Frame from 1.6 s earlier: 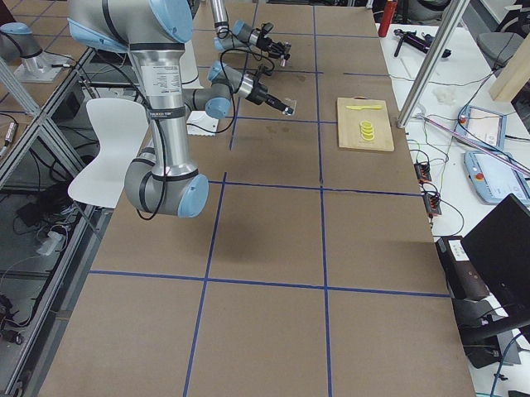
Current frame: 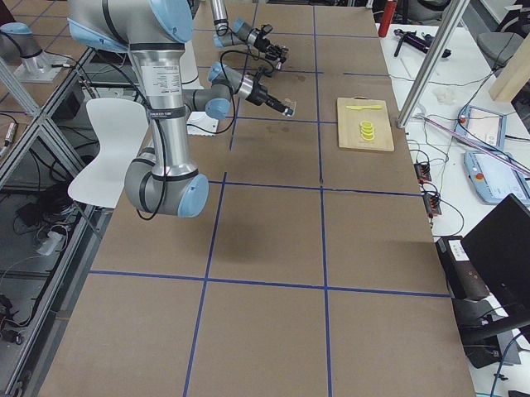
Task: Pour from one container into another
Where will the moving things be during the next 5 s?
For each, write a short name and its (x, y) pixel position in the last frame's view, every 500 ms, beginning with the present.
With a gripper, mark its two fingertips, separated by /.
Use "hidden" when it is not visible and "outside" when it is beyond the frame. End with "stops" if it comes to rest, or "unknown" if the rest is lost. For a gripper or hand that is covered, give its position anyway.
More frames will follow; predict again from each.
robot's left gripper: (286, 63)/(284, 65) (286, 63)/(284, 65) (286, 63)/(284, 65) (286, 63)/(284, 65) (285, 64)/(283, 66) (286, 61)/(280, 67) (285, 61)/(280, 66) (281, 58)/(274, 64) (272, 53)/(264, 57) (271, 43)/(262, 47) (283, 32)/(276, 37)

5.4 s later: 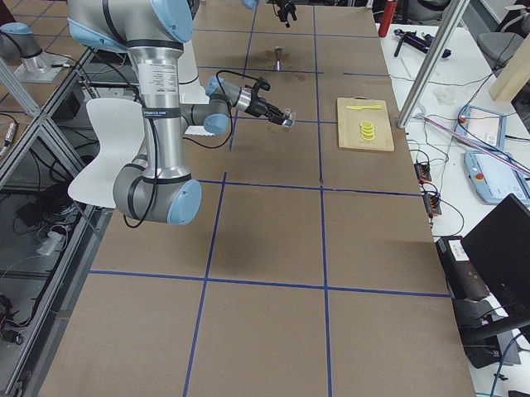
small clear glass cup: (288, 117) (288, 120) (287, 123) (286, 139) (285, 159) (284, 179) (282, 182) stops
robot's left gripper: (296, 24)/(289, 30) (303, 16)/(299, 21) (301, 14)/(298, 20) (296, 15)/(292, 19) stops
robot's right gripper: (289, 120)/(292, 124) (289, 122)/(292, 127) (290, 125)/(292, 130) (289, 133)/(291, 139) (289, 153)/(290, 160) (287, 178)/(288, 186) (285, 181)/(286, 189) (282, 183)/(283, 191) (281, 184)/(282, 192) (278, 179)/(280, 194) (270, 178)/(273, 195)

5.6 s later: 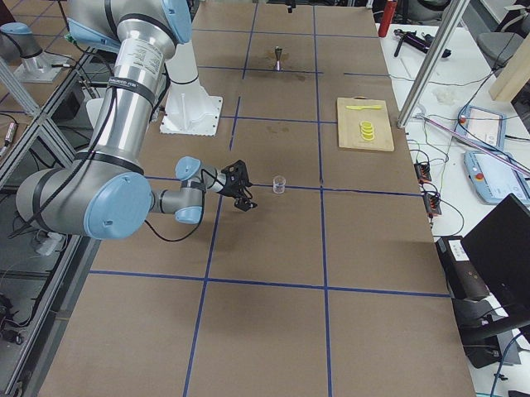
robot's left gripper: (294, 12)/(290, 16) (294, 13)/(290, 17) (293, 13)/(289, 18) (290, 14)/(287, 18) (288, 16)/(285, 20) (285, 11)/(281, 16) (288, 2)/(286, 8) outside outside stops
robot's right gripper: (252, 189)/(256, 209) (261, 200)/(266, 222) (286, 208)/(292, 230) (298, 219)/(307, 242) (287, 231)/(294, 257) (286, 232)/(292, 259) (290, 230)/(294, 258) stops

